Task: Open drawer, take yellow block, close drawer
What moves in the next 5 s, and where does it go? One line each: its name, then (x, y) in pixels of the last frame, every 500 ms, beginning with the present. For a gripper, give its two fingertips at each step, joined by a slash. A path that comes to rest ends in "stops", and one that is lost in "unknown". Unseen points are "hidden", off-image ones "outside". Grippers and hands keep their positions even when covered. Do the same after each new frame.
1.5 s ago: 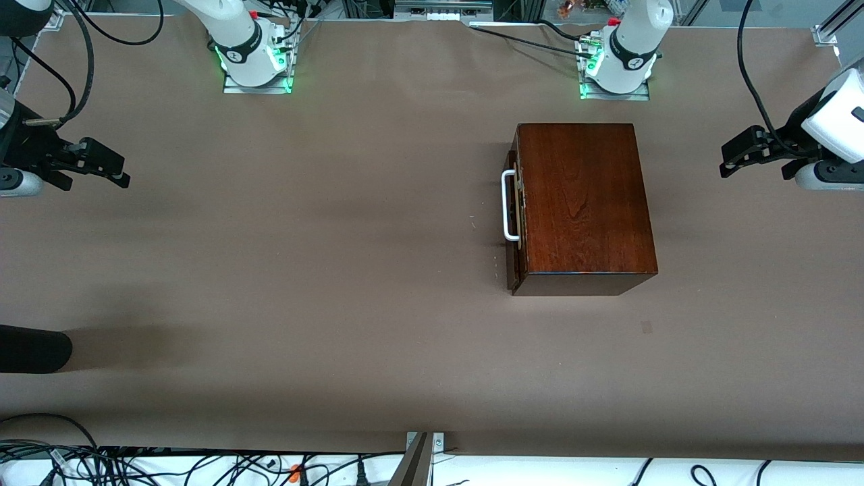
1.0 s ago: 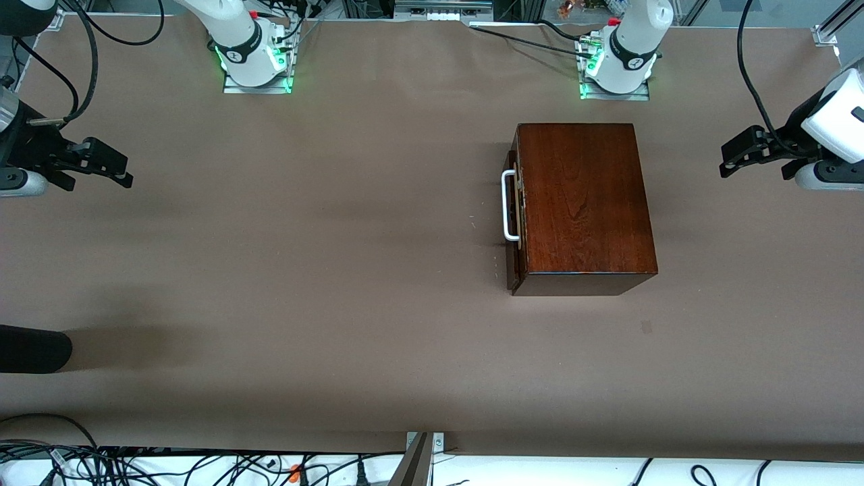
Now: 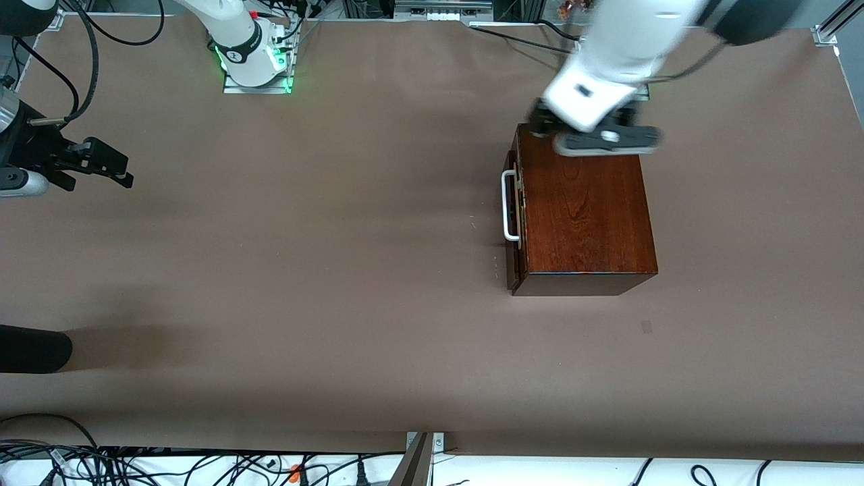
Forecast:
wooden drawer with white handle: (570, 209) (570, 209) (570, 209) (570, 209) (570, 209) (570, 209) (570, 209) (564, 209) (556, 209) (548, 209) (536, 209)
robot's left gripper: (539, 138)/(592, 137) (476, 135)/(523, 133) (469, 170)/(511, 168) (463, 187)/(501, 185) (469, 192)/(506, 190) (469, 198)/(506, 196) (470, 200)/(506, 198) (470, 202)/(506, 200) (468, 206)/(504, 202) (451, 210)/(488, 207) (434, 209)/(471, 207)

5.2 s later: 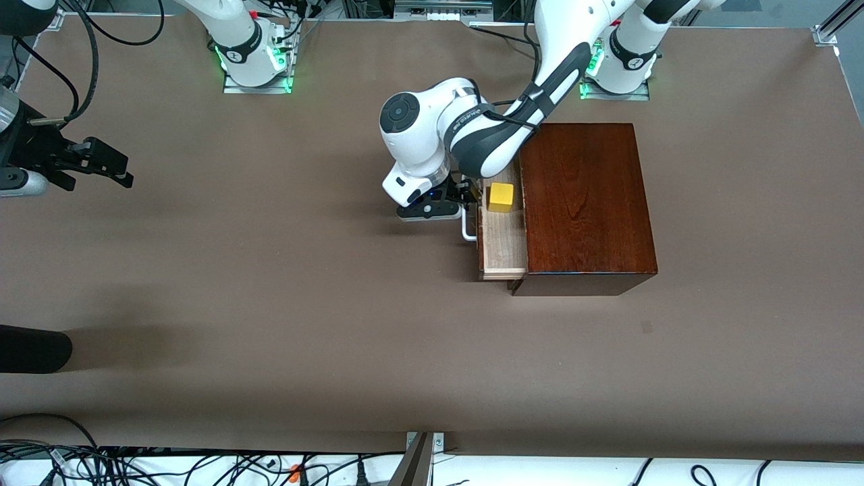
wooden drawer with white handle: (529, 209) (513, 209) stops
yellow block: (501, 197) (483, 198) stops
robot's left gripper: (428, 209)/(465, 206) (411, 209)/(448, 207) (395, 208)/(433, 207) (459, 207)/(506, 204) (602, 201)/(655, 195) (693, 193)/(748, 190) (720, 175)/(776, 175) (720, 173)/(777, 178) (719, 172)/(775, 178) (717, 172)/(774, 178) (726, 173)/(783, 178)
robot's right gripper: (75, 185)/(128, 183) (75, 185)/(128, 183) (75, 185)/(128, 183) (76, 188)/(128, 186) (92, 199)/(145, 195) (180, 200)/(231, 186) (309, 171)/(350, 145) (398, 182)/(429, 151) (453, 198)/(467, 162) (477, 194)/(484, 159) (477, 203)/(480, 168)

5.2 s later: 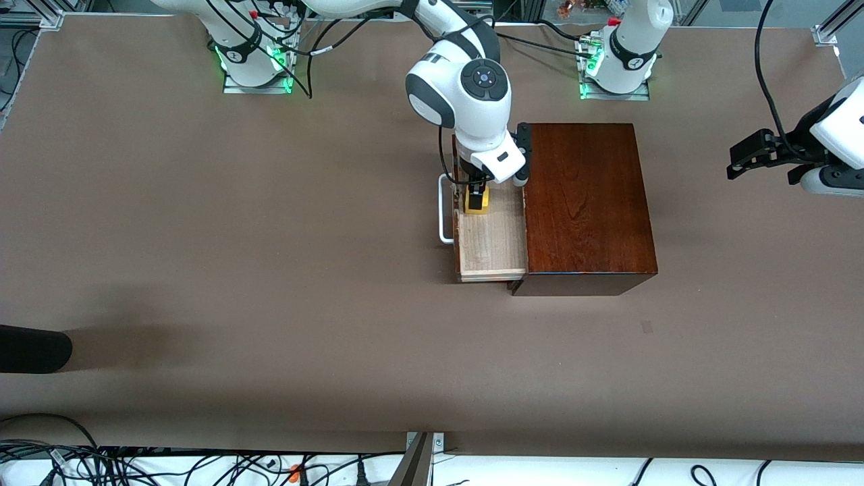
yellow block: (477, 200) (477, 200) (476, 199) (446, 182) (409, 167) (231, 202) (196, 228) (218, 240) (246, 252) (253, 256) (254, 257)
robot's left gripper: (731, 173)/(787, 178) (734, 174)/(791, 178) (733, 174)/(789, 179) (736, 175)/(792, 179) (740, 176)/(795, 181) (721, 175)/(776, 180) (601, 148)/(653, 165) (531, 135)/(579, 158) (459, 114)/(495, 143) (423, 121)/(434, 159) (429, 164)/(429, 200)
robot's right gripper: (475, 206)/(479, 171) (477, 212)/(480, 181) (477, 211)/(478, 191) (481, 191)/(485, 169) (396, 178)/(413, 154) (216, 211)/(242, 189) (177, 234)/(201, 222) (212, 245)/(234, 241) (234, 255)/(254, 253) (242, 259)/(262, 257) (237, 262)/(264, 259)

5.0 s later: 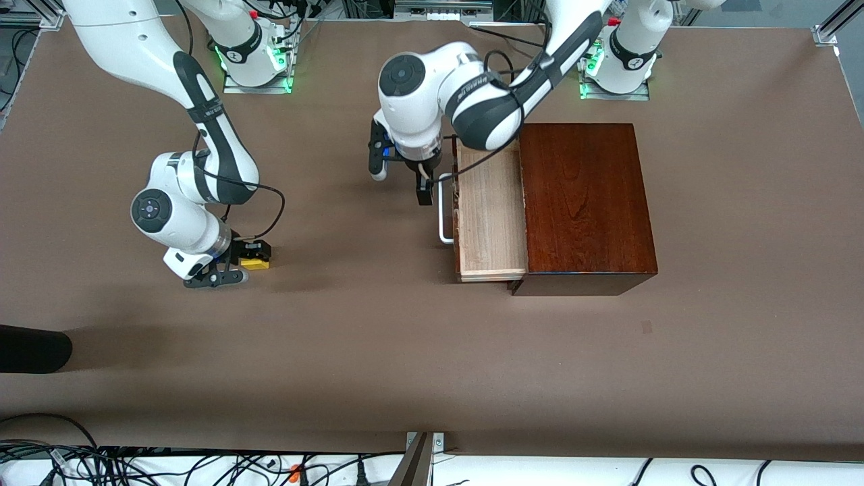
wooden drawer with white handle: (506, 209) (506, 209) (508, 209) (514, 209) (529, 209) (550, 209) (570, 209) stops
robot's left gripper: (429, 165)/(429, 200) (439, 178)/(440, 213) (449, 180)/(451, 215) (457, 180)/(458, 215) (465, 182)/(467, 218) (481, 184)/(486, 220) (516, 198)/(521, 236) (492, 186)/(499, 224) (486, 170)/(511, 206) (561, 184)/(609, 211) (655, 168)/(715, 180)
robot's right gripper: (236, 262)/(264, 259) (187, 251)/(227, 246) (137, 188)/(184, 180) (82, 162)/(138, 156) (62, 164)/(118, 161) (54, 170)/(110, 168) stops

